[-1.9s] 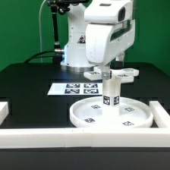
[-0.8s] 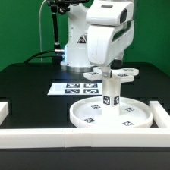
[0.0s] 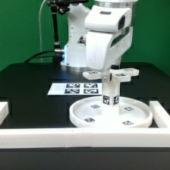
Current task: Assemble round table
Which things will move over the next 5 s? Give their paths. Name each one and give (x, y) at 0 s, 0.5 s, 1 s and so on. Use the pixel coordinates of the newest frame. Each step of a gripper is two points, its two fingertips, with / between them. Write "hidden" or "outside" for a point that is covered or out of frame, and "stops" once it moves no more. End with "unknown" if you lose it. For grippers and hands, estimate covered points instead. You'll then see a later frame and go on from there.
white cross-shaped table base: (111, 75) (110, 75) (109, 74) (108, 74) (104, 75) (106, 74) (104, 75) (107, 75) (110, 77) stops
white cylindrical table leg: (111, 95) (109, 95) (108, 94) (107, 94) (103, 94) (104, 94) (103, 95) (108, 95) (110, 96) stops
white round tabletop: (111, 113) (109, 113) (108, 113) (106, 112) (103, 113) (104, 112) (104, 113) (108, 113) (110, 115) stops
gripper: (108, 80)/(114, 73) (107, 80)/(114, 73) (101, 79)/(117, 74) (98, 77)/(117, 75) (96, 77)/(114, 77) (98, 76)/(114, 78) (101, 77)/(108, 79) (107, 76)/(107, 79) (115, 78)/(109, 80) (116, 66)/(112, 68) (114, 65)/(118, 67)

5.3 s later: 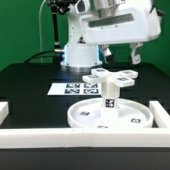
gripper: (112, 63)/(132, 63) (109, 65)/(136, 62) (109, 64)/(138, 60) (110, 66)/(133, 60) (112, 67)/(120, 60) (111, 70)/(115, 63) (111, 74)/(114, 65) (109, 77)/(112, 68) (108, 81)/(111, 71) (108, 80)/(111, 73) (107, 79)/(111, 73)

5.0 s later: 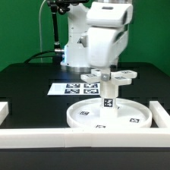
white cross-shaped table base: (109, 77) (107, 77) (108, 77) (107, 77) (109, 77) (111, 77) (114, 78) stops
white cylindrical table leg: (109, 97) (107, 96) (107, 96) (107, 96) (108, 96) (110, 97) (112, 97) stops
gripper: (107, 79)/(111, 73) (100, 78)/(115, 74) (99, 77)/(117, 74) (99, 76)/(118, 76) (101, 75)/(118, 77) (108, 76)/(117, 78) (112, 76)/(116, 79) (115, 75)/(113, 78) (119, 75)/(110, 78) (122, 74)/(109, 77) (124, 60)/(111, 62)

